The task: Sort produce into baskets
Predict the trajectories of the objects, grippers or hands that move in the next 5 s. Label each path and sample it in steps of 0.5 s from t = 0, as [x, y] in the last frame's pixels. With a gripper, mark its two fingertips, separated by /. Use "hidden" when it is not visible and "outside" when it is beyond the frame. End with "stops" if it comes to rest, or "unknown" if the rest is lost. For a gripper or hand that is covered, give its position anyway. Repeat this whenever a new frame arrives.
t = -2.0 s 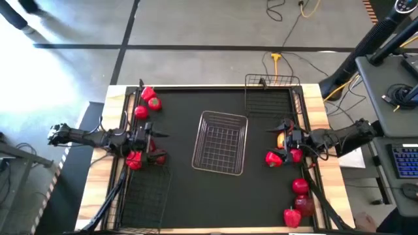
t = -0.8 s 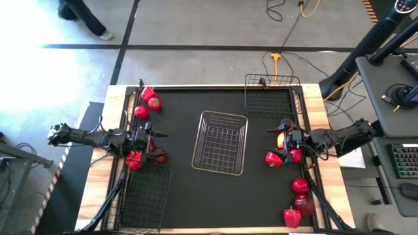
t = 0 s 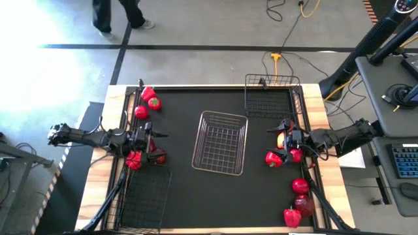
red bell pepper: [274, 157] [274, 158] [274, 161] [274, 166] [273, 166] [273, 165] [273, 165] [273, 167] [274, 168] [275, 167] [273, 153]
right gripper: [266, 131]/[266, 149] [267, 130]/[268, 148] [261, 149]/[268, 166] [261, 154]/[276, 182] [263, 155]/[276, 185] [266, 154]/[274, 185] [268, 155]/[273, 183] [269, 158]/[273, 180] [271, 160]/[273, 177] [273, 159]/[273, 175] [271, 145]/[270, 161]

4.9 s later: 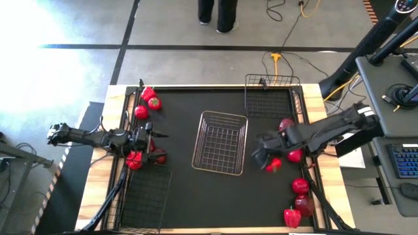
red bell pepper: [272, 163] [272, 118] [267, 94] [262, 98] stops
right gripper: [270, 155]/[270, 171] [274, 110]/[268, 124] [272, 88]/[263, 100] [269, 91]/[258, 102] [272, 86]/[255, 99] [269, 106]/[265, 127] [268, 161]/[276, 185] [275, 197]/[291, 212] [283, 210]/[300, 223] [284, 212]/[301, 223] [283, 214]/[297, 224]

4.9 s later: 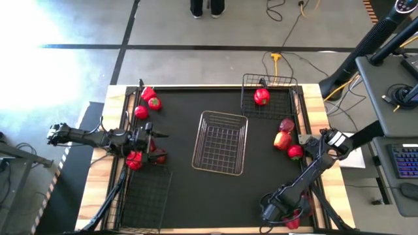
red bell pepper: [291, 219] [286, 221] [259, 174] [268, 110] [272, 102] [266, 108] stops
right gripper: [284, 213]/[298, 224] [279, 215]/[293, 225] [257, 166]/[262, 182] [269, 103]/[265, 118] [275, 95]/[267, 108] [270, 104]/[261, 117] [267, 115]/[259, 134] [264, 127]/[257, 150] [277, 131]/[274, 155] [283, 131]/[278, 153] [283, 130]/[276, 150]

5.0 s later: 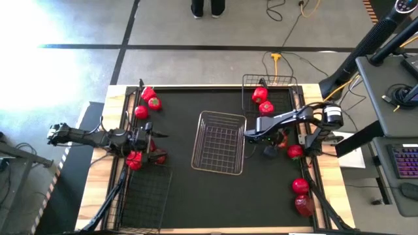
red-yellow mango: [280, 139] [276, 139] [272, 138] [269, 138] [269, 139] [269, 141] [268, 144] [256, 144] [231, 140] [219, 142] [217, 143]
right gripper: [283, 130]/[276, 150] [280, 130]/[273, 151] [276, 130]/[271, 152] [274, 130]/[269, 153] [273, 130]/[267, 152] [272, 132]/[266, 150] [271, 136]/[264, 152] [260, 136]/[253, 151] [234, 133]/[229, 148] [222, 134]/[217, 150] [221, 134]/[215, 151]

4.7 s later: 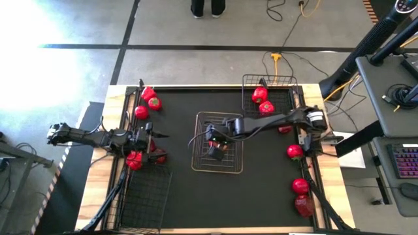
red bell pepper: [266, 108] [266, 108] [266, 108] [266, 108] [266, 108] [266, 108] [265, 109] [265, 109] [261, 109] [255, 110] [254, 110]
dark red fruit: [285, 126] [285, 126] [285, 126] [285, 126] [285, 126] [285, 126] [284, 127] [283, 128] [267, 133] [242, 141] [223, 150]
right gripper: [221, 136]/[216, 151] [220, 133]/[215, 151] [218, 130]/[214, 150] [236, 123]/[230, 143] [271, 120]/[266, 140] [282, 118]/[276, 138] [282, 119]/[277, 137] [283, 120]/[278, 136] [268, 125]/[265, 140] [242, 133]/[243, 148] [222, 142]/[224, 158]

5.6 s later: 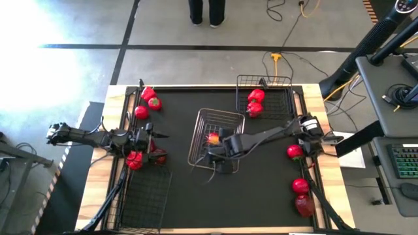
right gripper: [221, 148]/[219, 164] [220, 140]/[215, 161] [240, 148]/[244, 170] [285, 183]/[297, 201] [292, 180]/[305, 195] [292, 187]/[306, 201] [292, 193]/[307, 207] [295, 201]/[312, 214] [296, 204]/[315, 216] [296, 203]/[314, 215] [295, 202]/[314, 213]

